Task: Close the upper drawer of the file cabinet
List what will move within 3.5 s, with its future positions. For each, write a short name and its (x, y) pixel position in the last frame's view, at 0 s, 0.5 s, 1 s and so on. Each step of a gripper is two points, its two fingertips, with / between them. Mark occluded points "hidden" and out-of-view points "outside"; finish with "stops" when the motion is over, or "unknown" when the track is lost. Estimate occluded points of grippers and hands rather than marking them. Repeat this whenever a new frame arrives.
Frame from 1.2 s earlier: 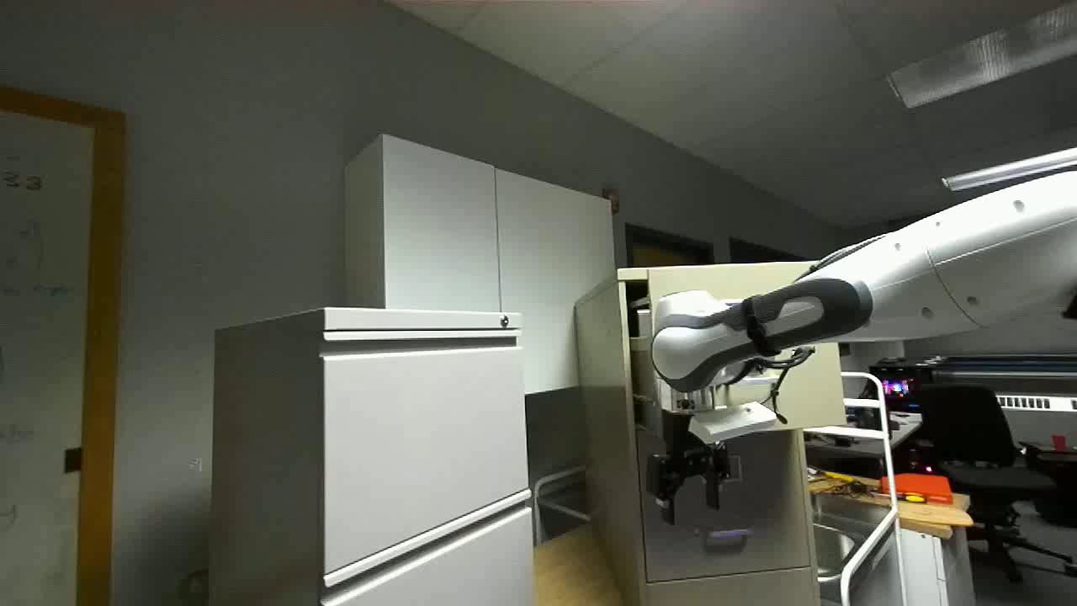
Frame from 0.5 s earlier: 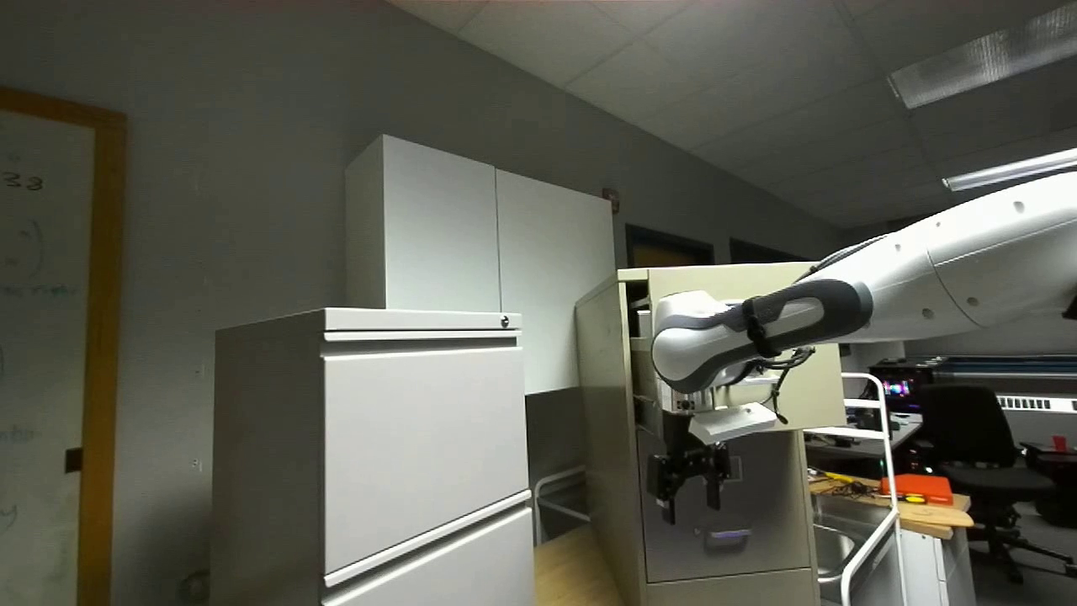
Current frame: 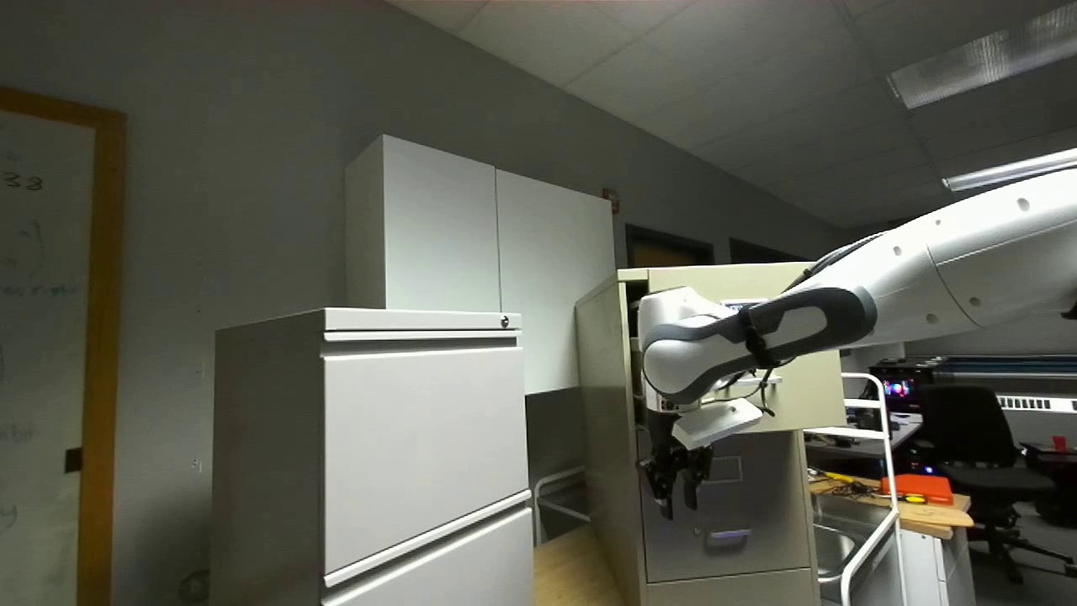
beige file cabinet drawer: (742, 348) (742, 348) (742, 348) (742, 348) (741, 348) (731, 348) (723, 347) (719, 347)
gripper: (693, 507)/(670, 517) (666, 481)/(665, 481) (670, 418)/(670, 418) (682, 385)/(681, 385) (679, 385)/(678, 385) (672, 384)/(671, 384) (663, 383)/(663, 383) (659, 382)/(659, 382)

